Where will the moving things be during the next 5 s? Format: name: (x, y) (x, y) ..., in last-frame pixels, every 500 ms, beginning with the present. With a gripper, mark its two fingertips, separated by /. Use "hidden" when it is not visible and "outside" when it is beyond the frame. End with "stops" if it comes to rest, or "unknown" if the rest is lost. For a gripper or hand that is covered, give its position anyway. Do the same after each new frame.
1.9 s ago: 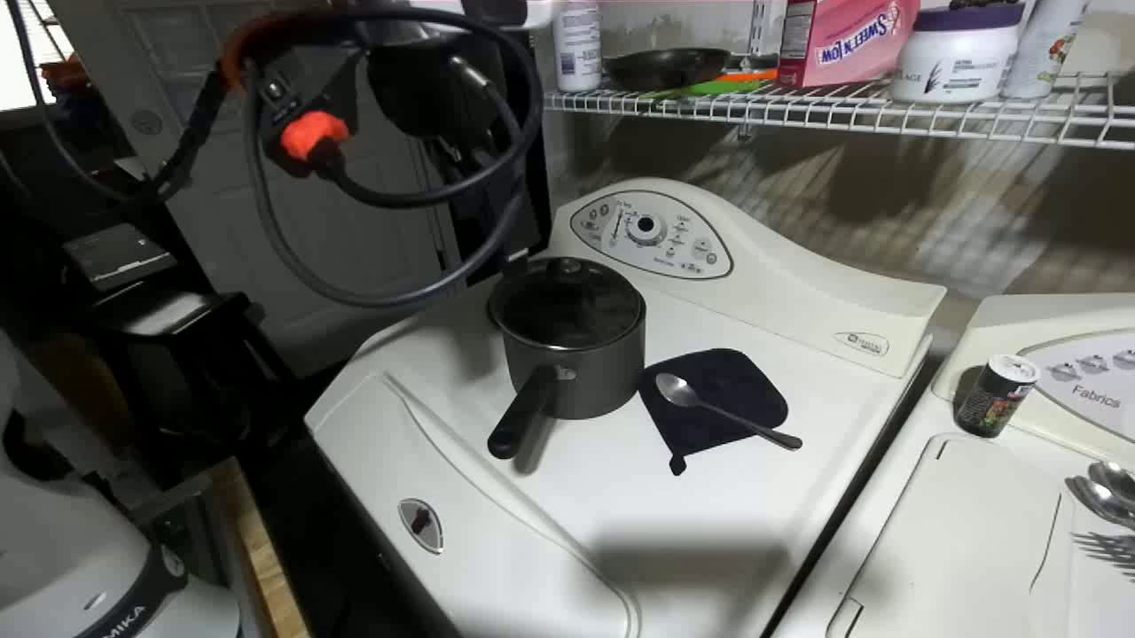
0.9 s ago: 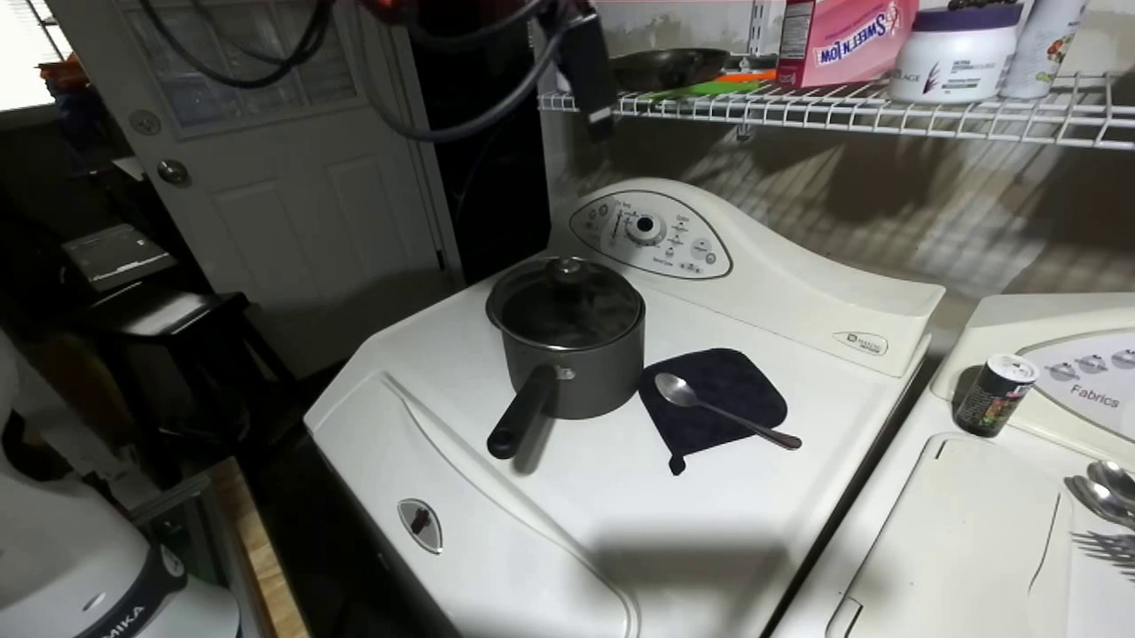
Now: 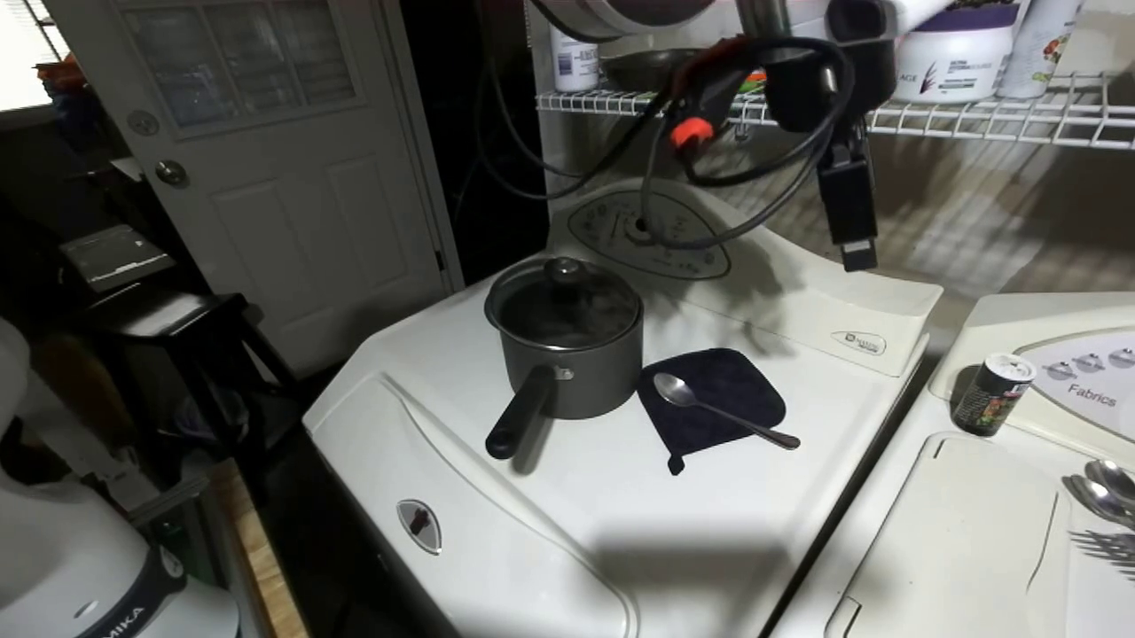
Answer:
gripper: (865, 265)/(858, 206) (848, 377)/(851, 328) (820, 422)/(820, 381) (789, 448)/(789, 401) (749, 466)/(758, 415) (745, 448)/(761, 397) (768, 452)/(785, 405) (770, 452)/(777, 431) (773, 453)/(781, 432) (773, 465)/(790, 423) (781, 457)/(788, 440)

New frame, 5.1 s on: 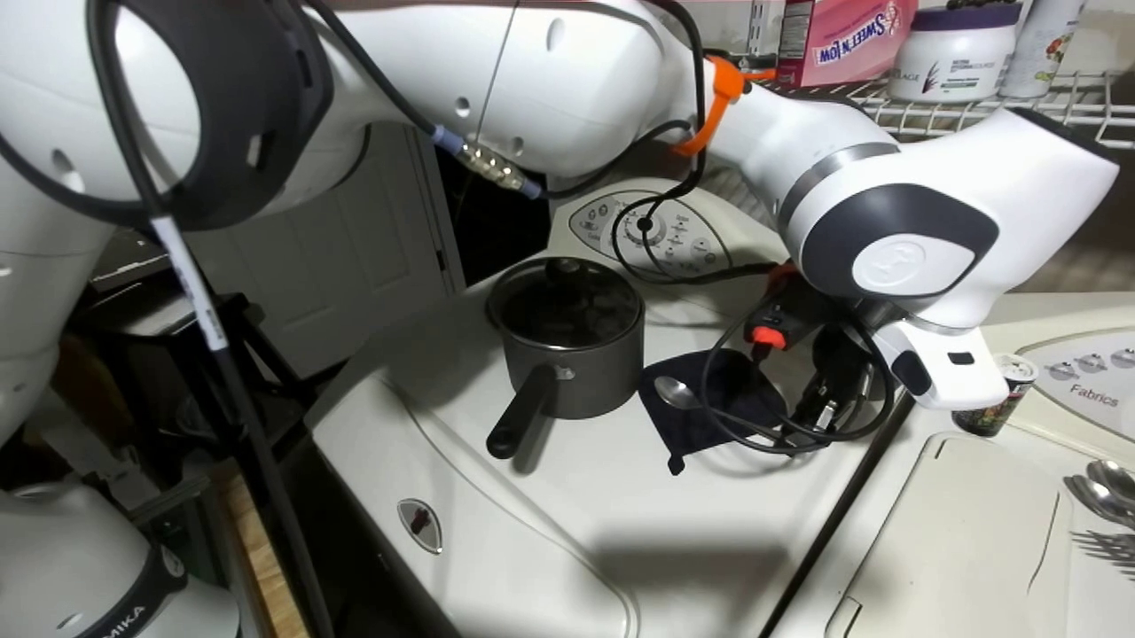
metal spoon: (722, 415) (722, 416) (718, 411) (726, 393) (733, 375) (718, 347) (699, 317) (689, 283) (689, 254) (693, 254) (699, 272)
gripper: (784, 454)/(789, 442) (784, 457)/(789, 446) (790, 452)/(795, 441) (808, 434)/(812, 422) (826, 403)/(830, 390) (809, 356)/(813, 343) (773, 312)/(777, 298) (753, 265)/(757, 251) (753, 213)/(758, 199) (756, 207)/(761, 194) (769, 217)/(772, 204)

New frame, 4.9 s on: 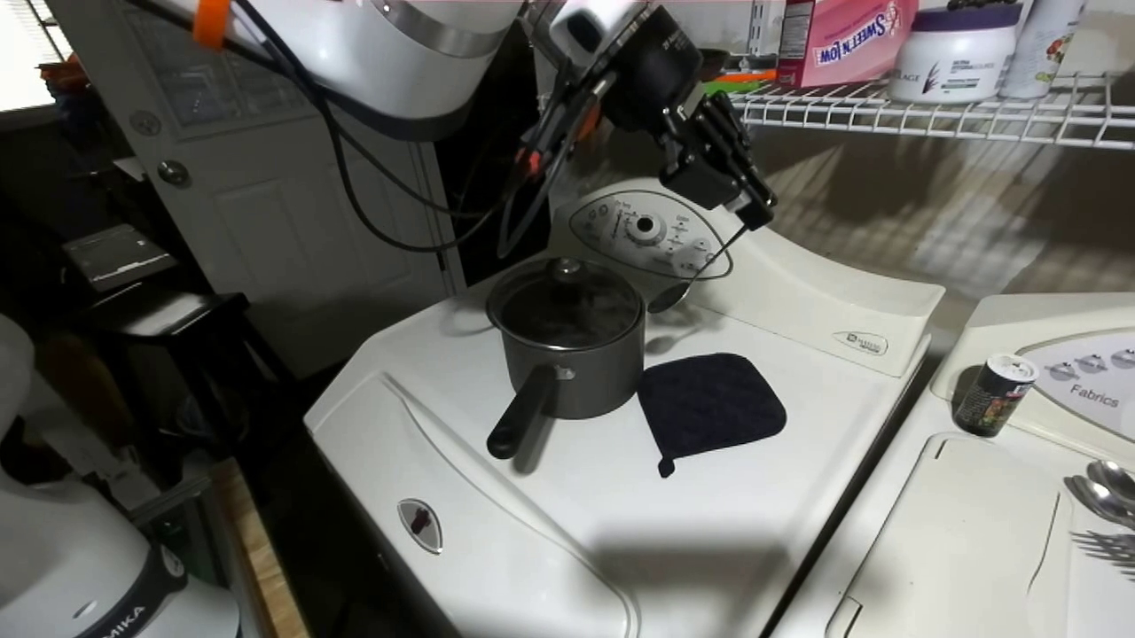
metal spoon: (699, 271) (699, 274) (682, 265) (665, 254) (660, 254) (658, 262) stops
gripper: (765, 220)/(768, 207) (760, 209)/(761, 198) (722, 196)/(722, 187) (704, 184)/(704, 175) (694, 183)/(695, 174) (688, 193)/(690, 184) (687, 202)/(689, 193) stops

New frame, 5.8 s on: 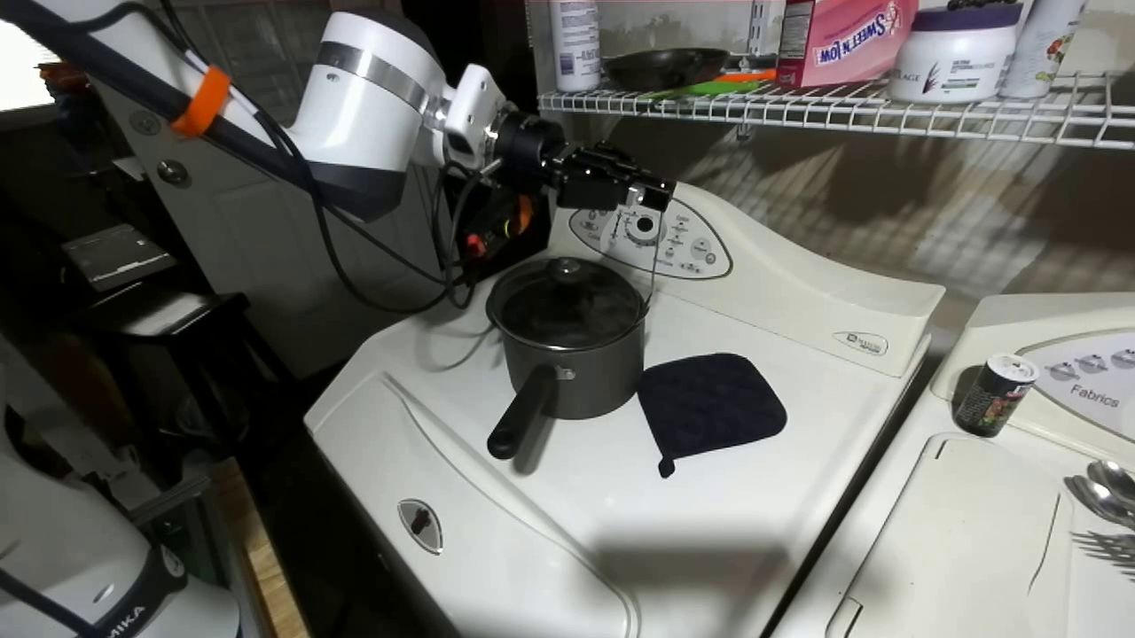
gripper: (668, 197)/(671, 189) (661, 198)/(665, 190) (653, 198)/(658, 190) (648, 194)/(653, 186) (643, 199)/(648, 191) (638, 195)/(643, 187) (634, 184)/(639, 176) (634, 178)/(638, 170) (633, 179)/(638, 171) (632, 184)/(637, 176) (631, 190)/(635, 182)

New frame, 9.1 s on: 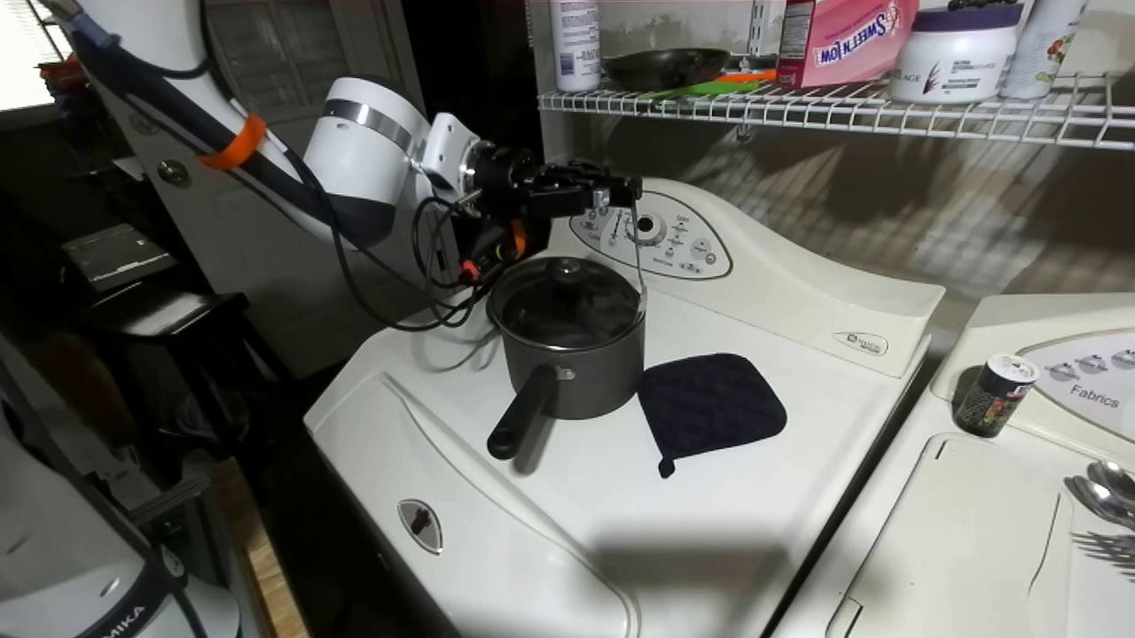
metal spoon: (640, 262) (640, 263) (635, 269) (635, 270) (634, 272) (633, 275) (634, 278) (637, 280) stops
gripper: (633, 193)/(638, 186) (633, 193)/(638, 187) (631, 199)/(637, 193) (631, 201)/(637, 195) (630, 201)/(636, 195) (626, 202)/(632, 196) (629, 207)/(636, 202) (633, 209)/(640, 203) (638, 208)/(644, 203) (641, 209)/(647, 204) (643, 218)/(649, 213)

